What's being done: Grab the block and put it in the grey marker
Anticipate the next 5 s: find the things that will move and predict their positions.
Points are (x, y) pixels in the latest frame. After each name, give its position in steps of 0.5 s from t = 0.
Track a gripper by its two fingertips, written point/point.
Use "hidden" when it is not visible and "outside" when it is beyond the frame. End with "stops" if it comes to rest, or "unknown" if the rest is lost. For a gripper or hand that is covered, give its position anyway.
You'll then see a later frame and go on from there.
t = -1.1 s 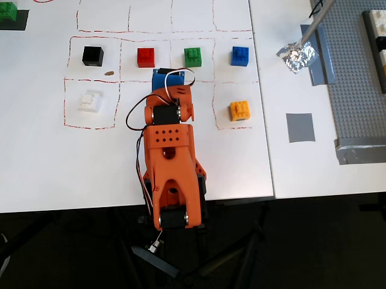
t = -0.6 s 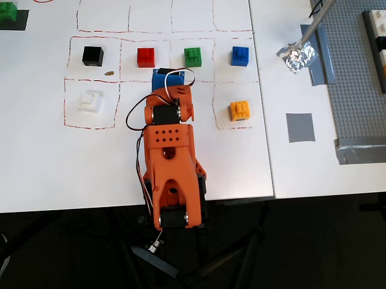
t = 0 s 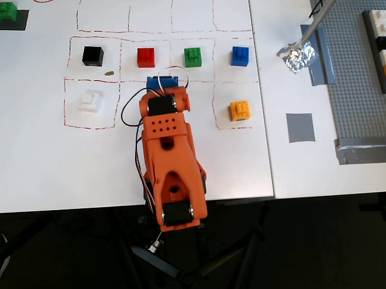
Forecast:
red block: (146, 58) (146, 58) (146, 58) (146, 58) hidden hidden hidden hidden (212, 68) hidden hidden
gripper: (160, 89)/(160, 89) (151, 78)/(151, 78) (123, 61)/(145, 57) (132, 68)/(169, 63) (139, 66)/(171, 62) (138, 63)/(159, 60) (140, 65)/(155, 62) (132, 40)/(150, 37) (205, 74)/(223, 76) (262, 107)/(280, 111) (288, 115)/(306, 116)

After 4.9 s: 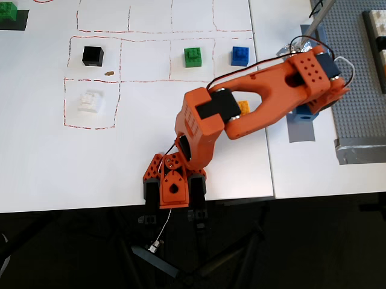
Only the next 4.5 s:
gripper: (289, 112)/(307, 114) (285, 124)/(302, 125) (288, 126)/(304, 126) (297, 135)/(316, 134) (277, 130)/(312, 133) (231, 81)/(238, 82) (188, 41)/(189, 41) (171, 60)/(171, 60) (164, 75)/(164, 75) (164, 73)/(164, 73)

